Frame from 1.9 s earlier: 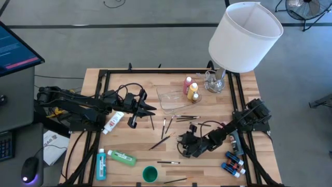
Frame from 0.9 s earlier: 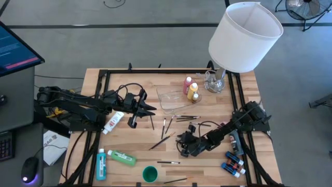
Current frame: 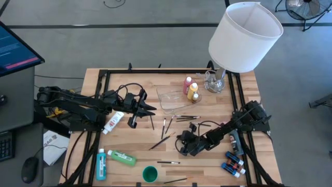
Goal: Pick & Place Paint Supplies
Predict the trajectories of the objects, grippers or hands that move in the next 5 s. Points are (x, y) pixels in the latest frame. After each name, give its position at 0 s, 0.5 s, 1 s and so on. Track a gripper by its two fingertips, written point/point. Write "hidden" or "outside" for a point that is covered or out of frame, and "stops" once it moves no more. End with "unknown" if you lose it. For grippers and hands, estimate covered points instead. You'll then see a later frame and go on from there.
robot's left gripper: (156, 111)/(156, 111) (156, 111)/(156, 111) (154, 111)/(154, 111) (146, 114)/(146, 114) (144, 118)/(144, 118) (128, 119)/(128, 119) (131, 124)/(131, 124) (118, 141)/(117, 141) (115, 144)/(115, 144) stops
robot's right gripper: (179, 138)/(179, 138) (178, 135)/(178, 135) (172, 133)/(172, 133) (168, 143)/(168, 143) (158, 160)/(158, 159) (152, 171)/(152, 171) (151, 171)/(151, 171) (131, 183)/(131, 183) (131, 178)/(131, 178) (135, 174)/(135, 174) (137, 171)/(137, 171)

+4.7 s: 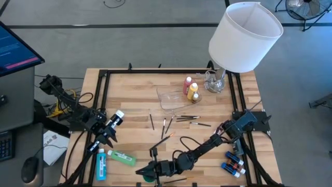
robot's right gripper: (136, 172)/(136, 172) (137, 171)/(137, 171) (139, 171)/(139, 171) (138, 169)/(138, 169) (138, 170)/(138, 170) (138, 170)/(138, 170) (138, 170)/(138, 167) (138, 170)/(138, 167) (138, 170)/(138, 167) (144, 165)/(145, 162) (154, 158)/(155, 156)

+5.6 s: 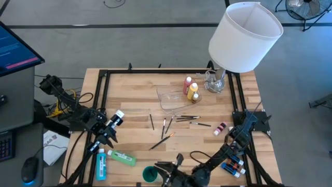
robot's left gripper: (115, 145)/(115, 145) (115, 145)/(115, 145) (115, 145)/(115, 145) (115, 145)/(115, 145) (118, 142)/(118, 142) (137, 121)/(137, 121) (143, 110)/(143, 110) (143, 102)/(143, 102) (144, 104)/(144, 104) stops
robot's right gripper: (153, 165)/(154, 163) (145, 168)/(145, 167) (146, 168)/(146, 168) (164, 153)/(164, 152) (170, 144)/(170, 143) (169, 130)/(169, 129) (165, 119)/(165, 119) (161, 120)/(161, 120) (161, 124)/(161, 123) stops

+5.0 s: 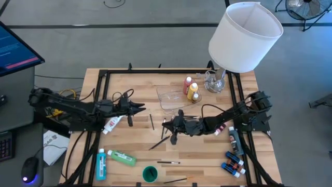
robot's left gripper: (145, 106)/(145, 106) (146, 108)/(146, 108) (146, 107)/(146, 108) (146, 108)/(146, 108) (146, 108)/(146, 108) (146, 107)/(146, 108) (146, 107)/(146, 107) (146, 109)/(146, 109) (146, 116)/(146, 116) stops
robot's right gripper: (162, 125)/(162, 124) (166, 128)/(166, 128) (165, 129)/(166, 128) (168, 125)/(168, 125) (173, 130)/(173, 129) (178, 160)/(178, 160) (178, 171)/(178, 171) (179, 180)/(179, 180) (186, 182)/(186, 182) (187, 181)/(187, 181) (189, 184)/(189, 184)

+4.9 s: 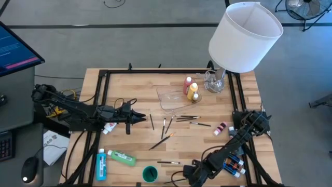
long paintbrush with orange tip: (178, 180) (178, 180) (176, 177) (175, 173) (176, 168) (177, 164) (180, 164) hidden hidden hidden (172, 163)
robot's right gripper: (189, 184)/(189, 184) (187, 181)/(187, 181) (184, 173)/(184, 173) (178, 162)/(178, 162) (175, 152)/(175, 152) (172, 147)/(172, 147) (175, 149)/(175, 149) (175, 155)/(175, 155) (178, 156)/(178, 156) (178, 155)/(178, 155) (169, 154)/(169, 154)

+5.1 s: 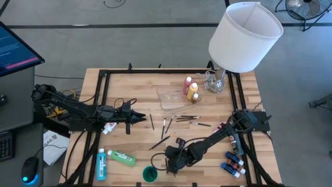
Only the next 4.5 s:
long paintbrush with orange tip: (172, 163) hidden (172, 168) (172, 168) (172, 167) (173, 167) hidden hidden hidden (189, 149)
robot's right gripper: (169, 154)/(169, 154) (167, 166)/(167, 166) (165, 168)/(165, 168) (165, 170)/(165, 170) (164, 171)/(164, 171) (167, 170)/(167, 170) (170, 167)/(170, 167) (176, 161)/(176, 161) (179, 154)/(179, 154) (176, 142)/(176, 142)

